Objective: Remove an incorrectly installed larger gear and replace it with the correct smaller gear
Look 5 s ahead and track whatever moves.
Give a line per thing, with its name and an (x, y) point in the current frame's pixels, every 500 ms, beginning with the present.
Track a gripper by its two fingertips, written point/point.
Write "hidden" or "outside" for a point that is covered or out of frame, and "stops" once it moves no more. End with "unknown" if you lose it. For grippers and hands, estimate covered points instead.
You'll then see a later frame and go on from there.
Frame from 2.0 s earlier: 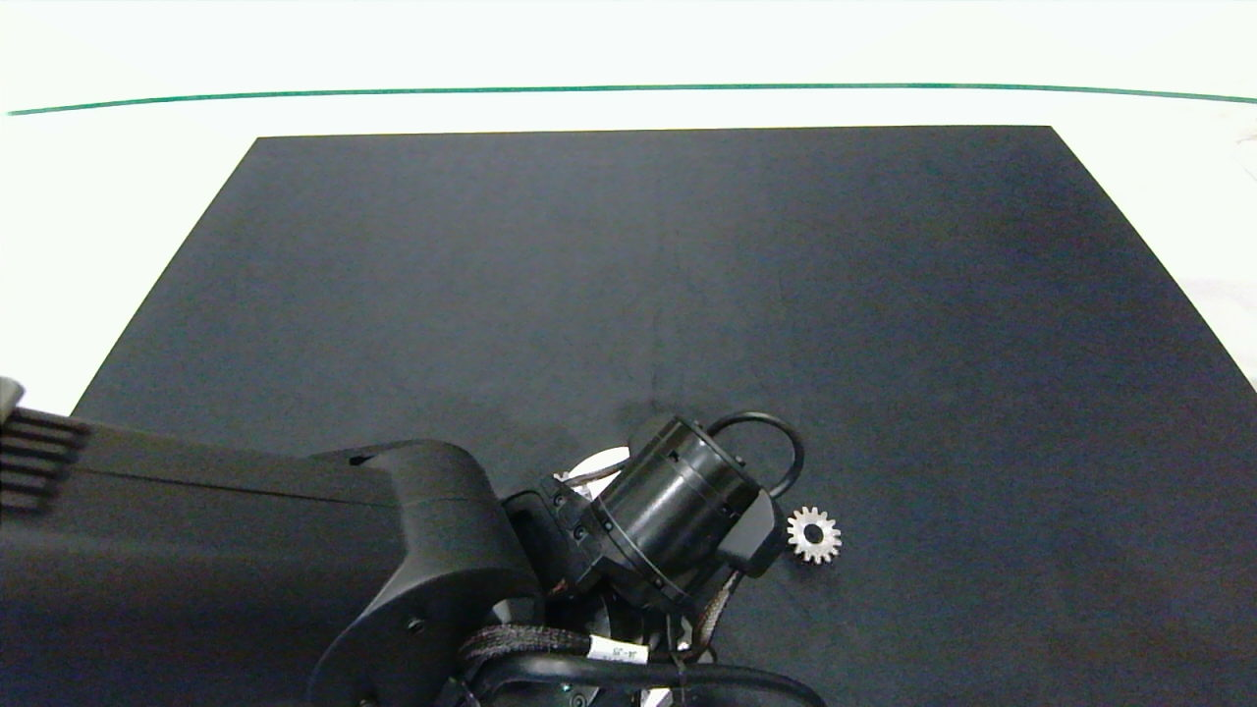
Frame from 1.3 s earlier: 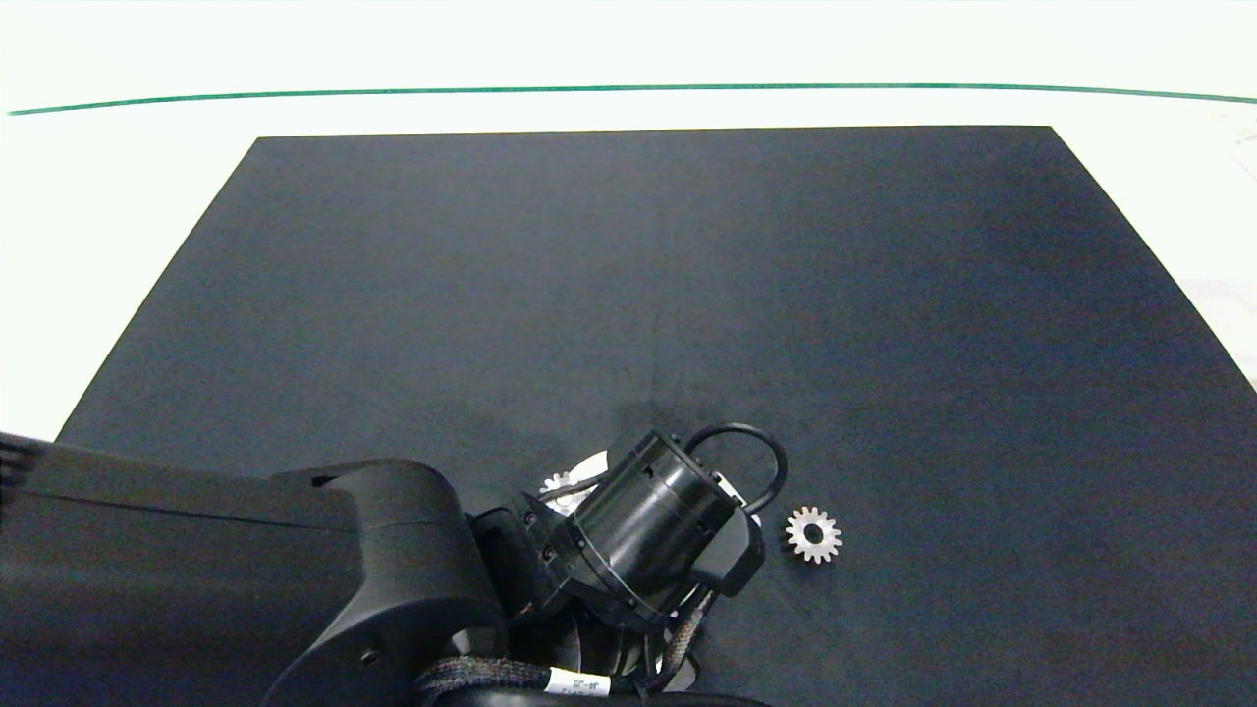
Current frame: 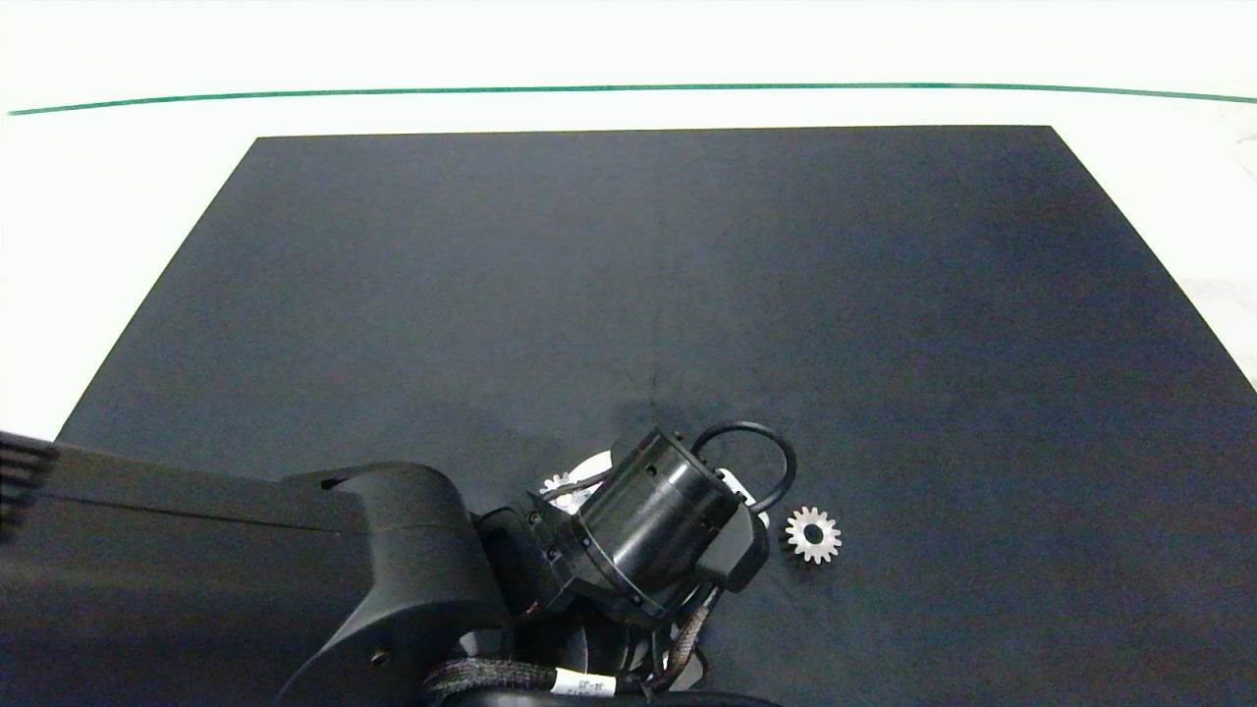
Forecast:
robot's left gripper: (638, 575)/(657, 604) (637, 562)/(655, 589) (621, 542)/(641, 569) (555, 492)/(645, 617) (577, 488)/(672, 612) (615, 524)/(708, 648) (617, 532)/(705, 651) (614, 536)/(700, 654) (618, 538)/(702, 651) (610, 545)/(681, 653) (606, 548)/(662, 639)

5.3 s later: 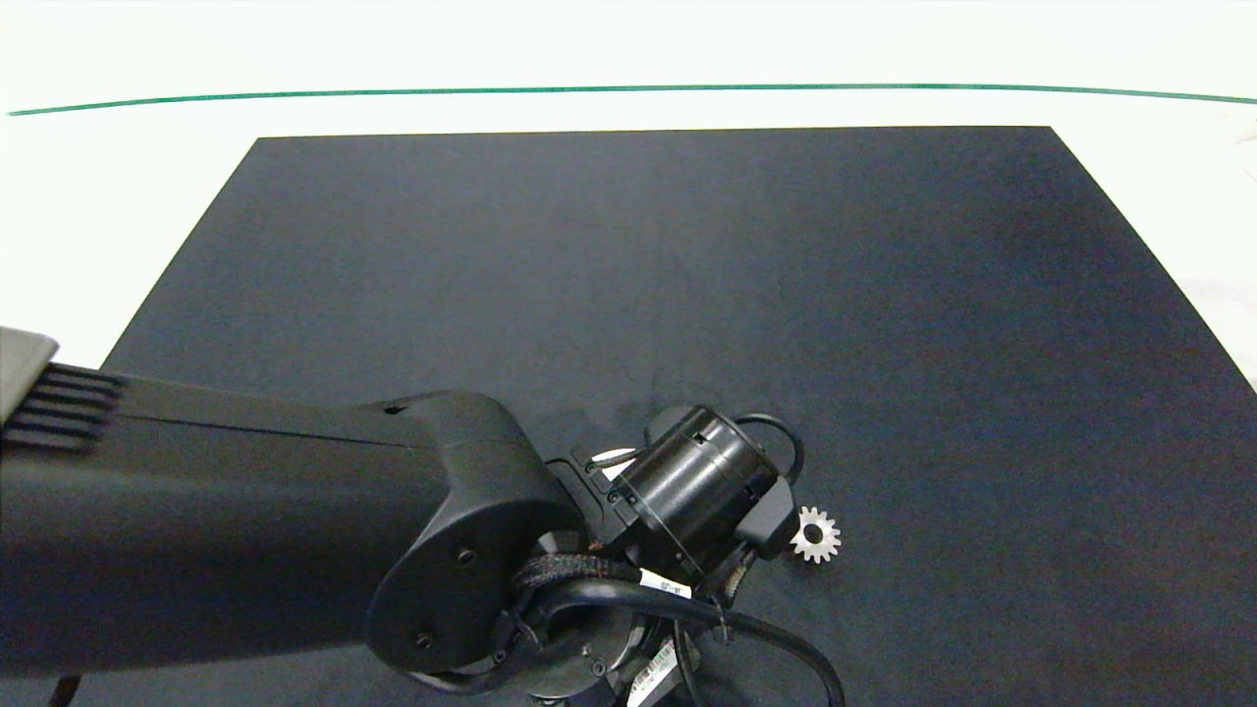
robot's left gripper: (607, 553)/(655, 631) (618, 559)/(655, 619) (621, 572)/(647, 614) (626, 576)/(647, 608) (623, 578)/(644, 611) (618, 580)/(639, 614) (618, 576)/(640, 609) (616, 578)/(637, 612) (619, 575)/(641, 608) (613, 569)/(636, 602) (585, 515)/(678, 621)

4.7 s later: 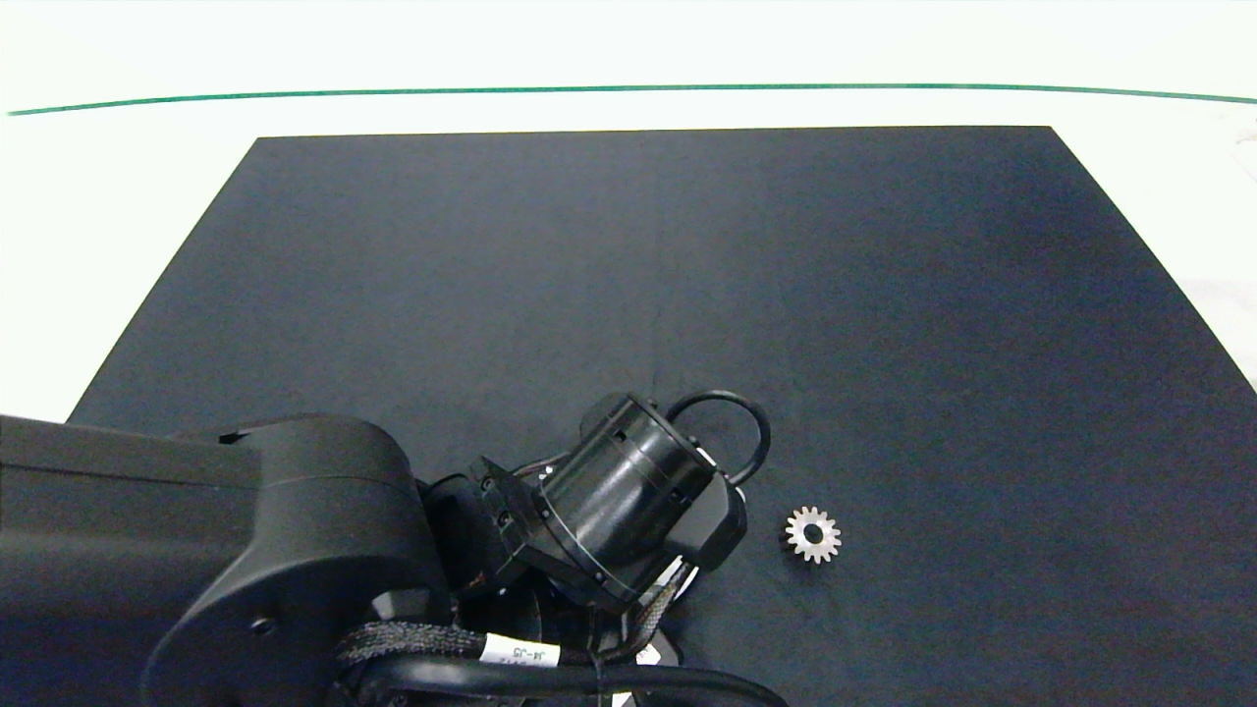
robot's left gripper: (609, 563)/(633, 596) (590, 485)/(697, 579) (578, 485)/(701, 570) (621, 551)/(740, 654) (607, 529)/(717, 616) (608, 521)/(717, 605) (613, 523)/(717, 604) (609, 528)/(701, 601) (609, 537)/(685, 603) (611, 547)/(670, 602) (618, 555)/(663, 596)

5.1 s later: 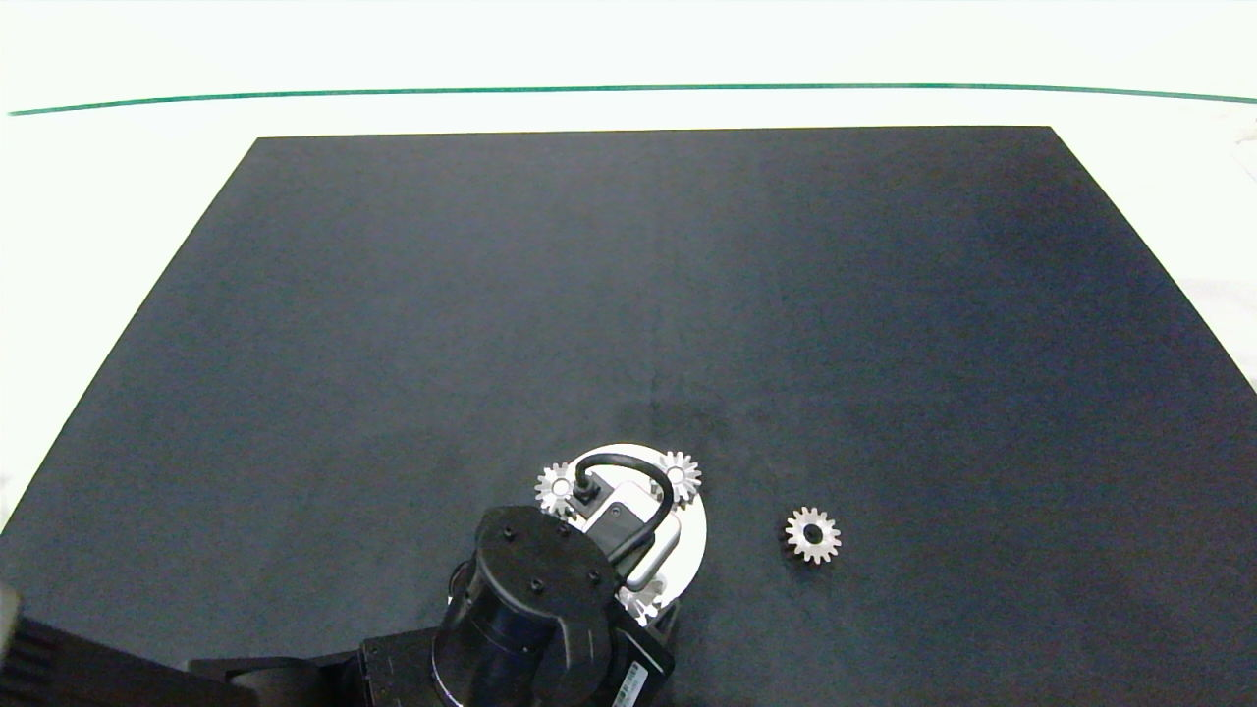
robot's left gripper: (620, 558)/(660, 595) (629, 563)/(655, 587) (652, 545)/(666, 556) (653, 545)/(668, 556) (639, 522)/(654, 533) (563, 491)/(677, 581) (588, 525)/(702, 621) (602, 525)/(714, 610) (600, 534)/(708, 619) (603, 519)/(711, 592) (605, 531)/(704, 603)

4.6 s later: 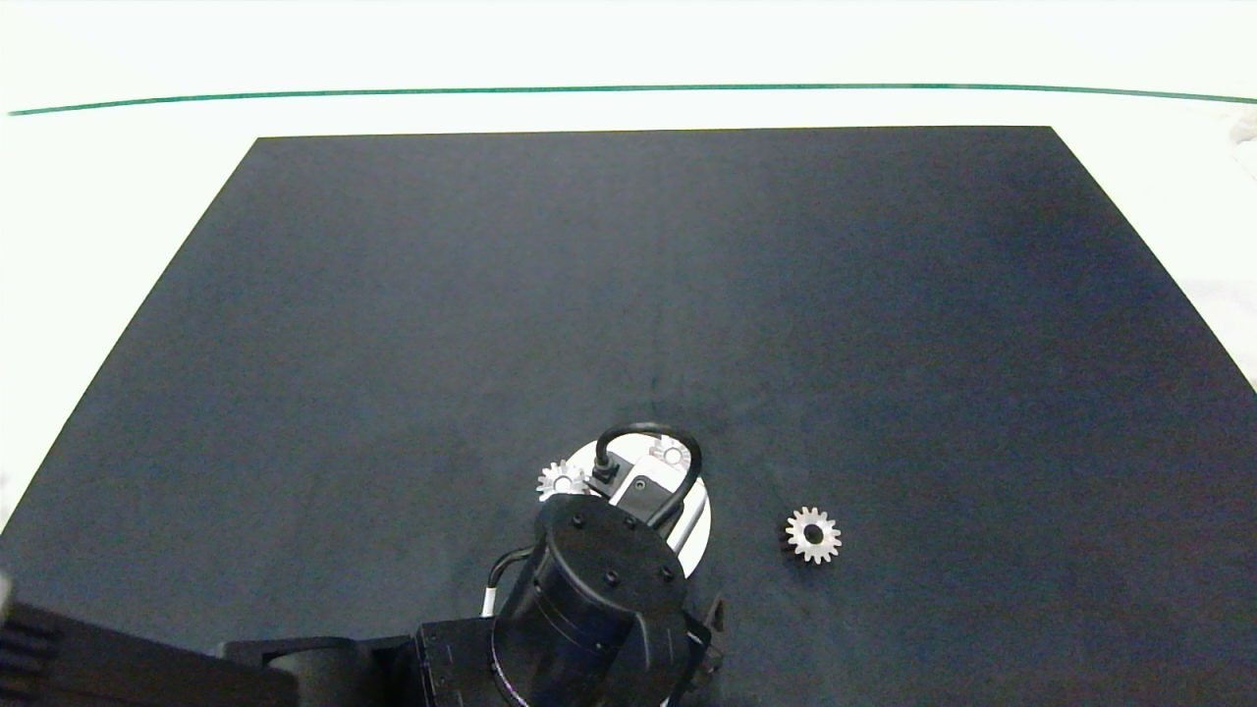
larger silver gear: hidden hidden hidden hidden hidden hidden hidden (611, 524) (496, 429) (448, 398) (446, 405)
robot's left gripper: (605, 520)/(712, 592) (605, 532)/(701, 602) (594, 546)/(670, 611) (615, 535)/(678, 583) (625, 549)/(671, 585) (633, 555)/(664, 579) (633, 543)/(663, 564) (607, 513)/(639, 535) (473, 410)/(504, 424) (431, 392)/(461, 404) (398, 385)/(498, 424)

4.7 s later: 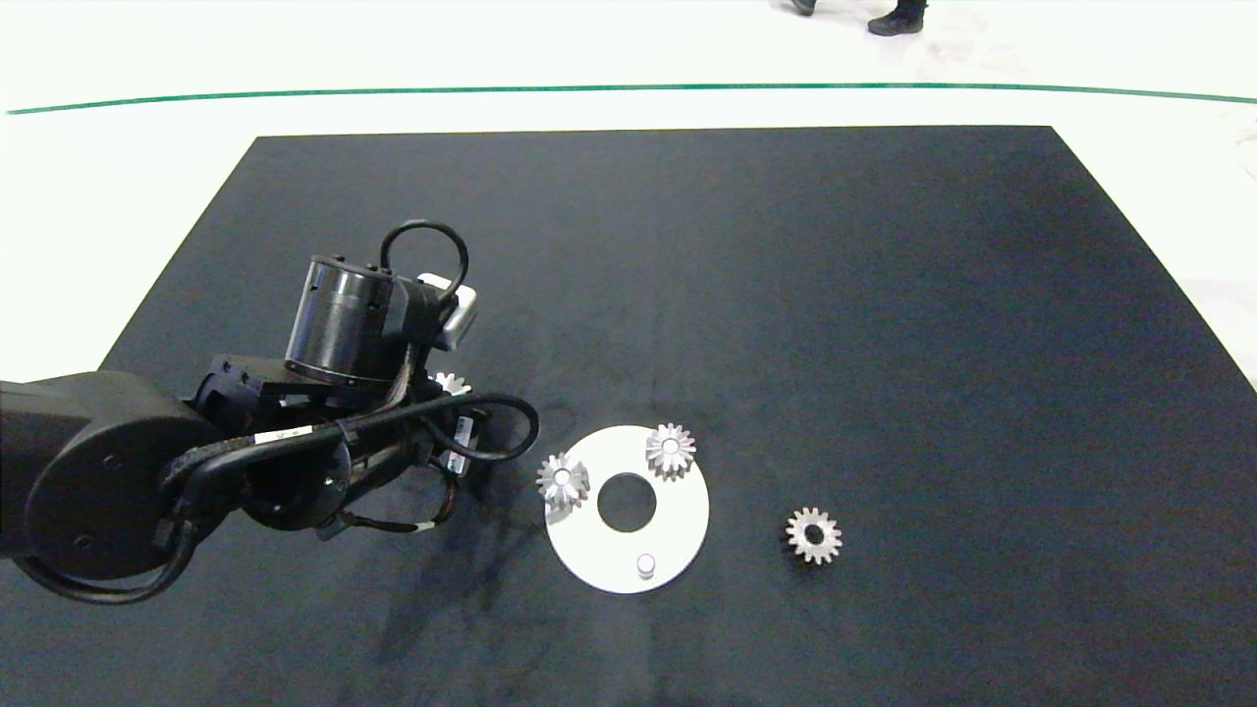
robot's left gripper: (429, 394)/(458, 405) (402, 386)/(502, 425) (372, 349)/(488, 392) (65, 274)/(245, 329) outside/(169, 301) outside/(113, 304) outside/(100, 308) outside/(110, 315) outside/(116, 317) outside/(126, 325) outside/(132, 330)
robot's right gripper: outside outside outside (1197, 598)/outside (1055, 568)/(1128, 443) (892, 563)/(943, 440) (794, 562)/(840, 446) (772, 568)/(812, 465) (766, 562)/(799, 477) (770, 555)/(795, 488) (776, 549)/(794, 499)

